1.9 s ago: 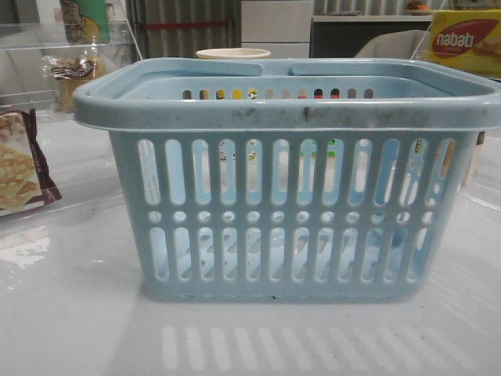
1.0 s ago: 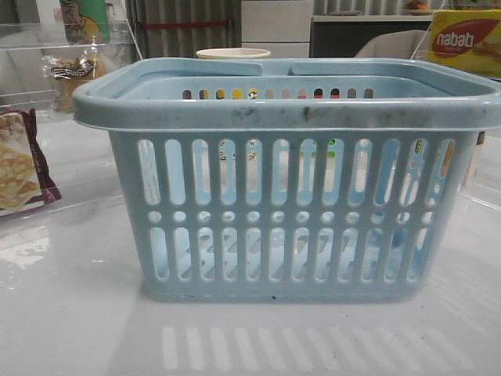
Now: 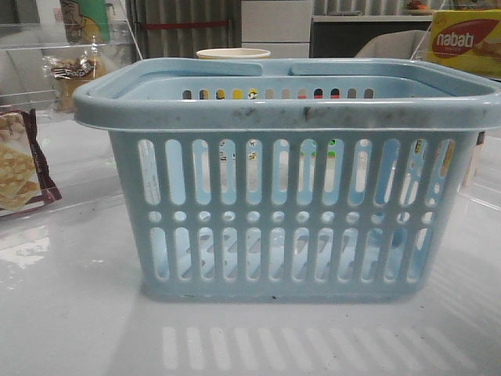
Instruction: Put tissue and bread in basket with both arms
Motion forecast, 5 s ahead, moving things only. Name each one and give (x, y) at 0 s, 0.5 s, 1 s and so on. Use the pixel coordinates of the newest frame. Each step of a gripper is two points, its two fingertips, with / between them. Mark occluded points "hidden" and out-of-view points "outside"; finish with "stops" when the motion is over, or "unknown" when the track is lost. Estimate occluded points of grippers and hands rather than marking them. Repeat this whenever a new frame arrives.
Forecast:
black and white tissue pack: hidden hidden hidden hidden hidden hidden (466, 15) (409, 140) (359, 225) (335, 244) (335, 244)
robot's left gripper: outside outside outside outside outside outside outside outside outside outside outside/(49, 22)
robot's right gripper: outside outside outside outside outside outside outside (359, 50)/(403, 57) outside outside outside

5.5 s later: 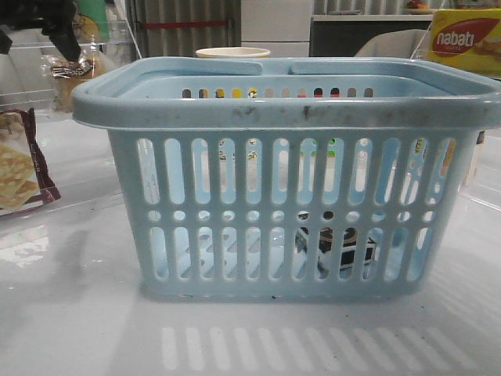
bread in clear wrapper: (76, 79) hidden hidden hidden (222, 51) (233, 139) (242, 205) stops
black and white tissue pack: (335, 244) (335, 244) (335, 244) (335, 244) (336, 244) (342, 244) (347, 244) stops
robot's left gripper: (22, 50)/(77, 55) (55, 83)/(94, 85) (53, 44)/(66, 44) outside (246, 52)/(269, 56) outside outside outside outside outside outside

